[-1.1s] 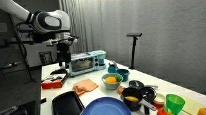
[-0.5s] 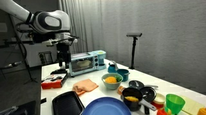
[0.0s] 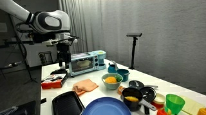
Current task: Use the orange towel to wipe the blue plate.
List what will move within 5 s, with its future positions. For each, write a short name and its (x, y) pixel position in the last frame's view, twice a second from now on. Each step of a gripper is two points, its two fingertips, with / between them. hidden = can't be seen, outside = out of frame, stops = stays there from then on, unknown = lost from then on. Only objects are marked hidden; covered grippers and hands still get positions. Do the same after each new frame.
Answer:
orange towel: (85, 87) (85, 87) (85, 87) (85, 87) (85, 87) (84, 86) (86, 85) (87, 82) (86, 83) (95, 91) (106, 94)
gripper: (67, 68)/(61, 66) (77, 69)/(71, 68) (83, 76)/(78, 73) (83, 81)/(78, 78) (81, 86)/(76, 83) (80, 88)/(77, 86) (83, 85)/(82, 85) (85, 77)/(85, 77) (81, 78)/(81, 78) (89, 86)/(89, 85) (101, 94)/(101, 94)

